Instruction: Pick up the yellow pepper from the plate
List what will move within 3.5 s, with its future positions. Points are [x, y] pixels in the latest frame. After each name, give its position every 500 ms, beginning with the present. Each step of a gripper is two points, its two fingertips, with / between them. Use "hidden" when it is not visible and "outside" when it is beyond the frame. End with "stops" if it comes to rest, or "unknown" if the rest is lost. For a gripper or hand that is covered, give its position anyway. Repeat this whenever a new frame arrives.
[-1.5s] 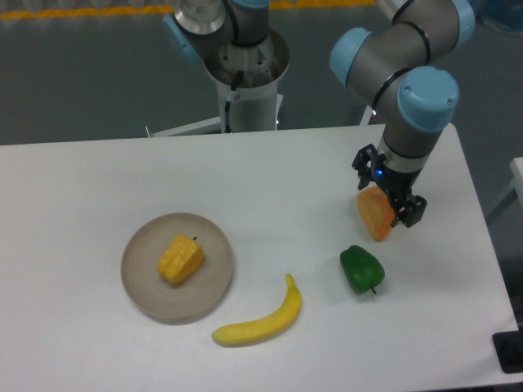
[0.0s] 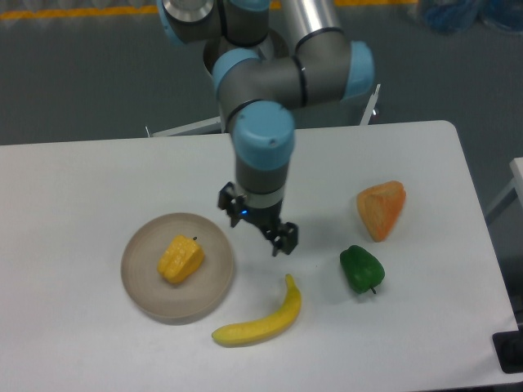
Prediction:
yellow bell pepper: [181, 260] [181, 260] [181, 260] [181, 260] [212, 256] [244, 252] [295, 233] [347, 214]
gripper: [279, 249]/[241, 223] [222, 260]/[183, 239] [200, 263]/[162, 242] [190, 272]/[153, 251] [184, 263]/[184, 263] [244, 255]/[244, 255] [339, 224]/[339, 224] [360, 211]/[360, 211]

